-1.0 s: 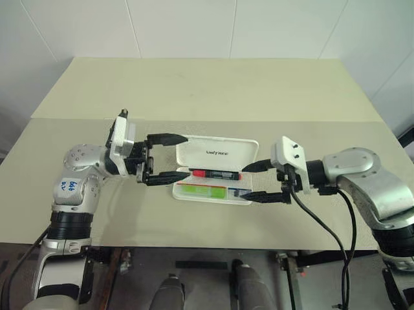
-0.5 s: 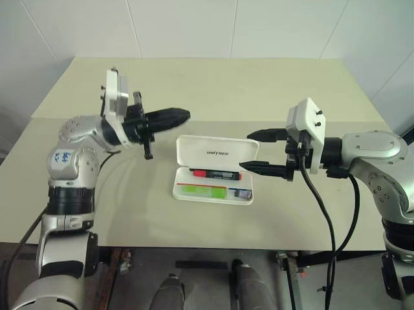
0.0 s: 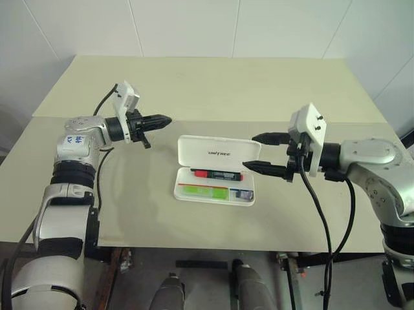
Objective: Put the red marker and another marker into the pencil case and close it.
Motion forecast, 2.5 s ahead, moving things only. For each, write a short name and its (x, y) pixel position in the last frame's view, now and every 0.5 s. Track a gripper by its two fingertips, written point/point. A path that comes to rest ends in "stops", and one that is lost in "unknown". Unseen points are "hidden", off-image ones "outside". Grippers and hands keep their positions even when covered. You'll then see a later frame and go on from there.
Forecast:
white pencil case: (217, 170) (216, 176) (215, 182) (215, 186) stops
left gripper: (171, 119)/(171, 121) (179, 137)/(178, 139) (186, 155)/(185, 157) (192, 169)/(191, 171) (196, 177)/(195, 179) (201, 184)/(199, 186)
right gripper: (252, 138)/(243, 163) (260, 143)/(250, 166) (268, 148)/(257, 169) (272, 152)/(260, 172) stops

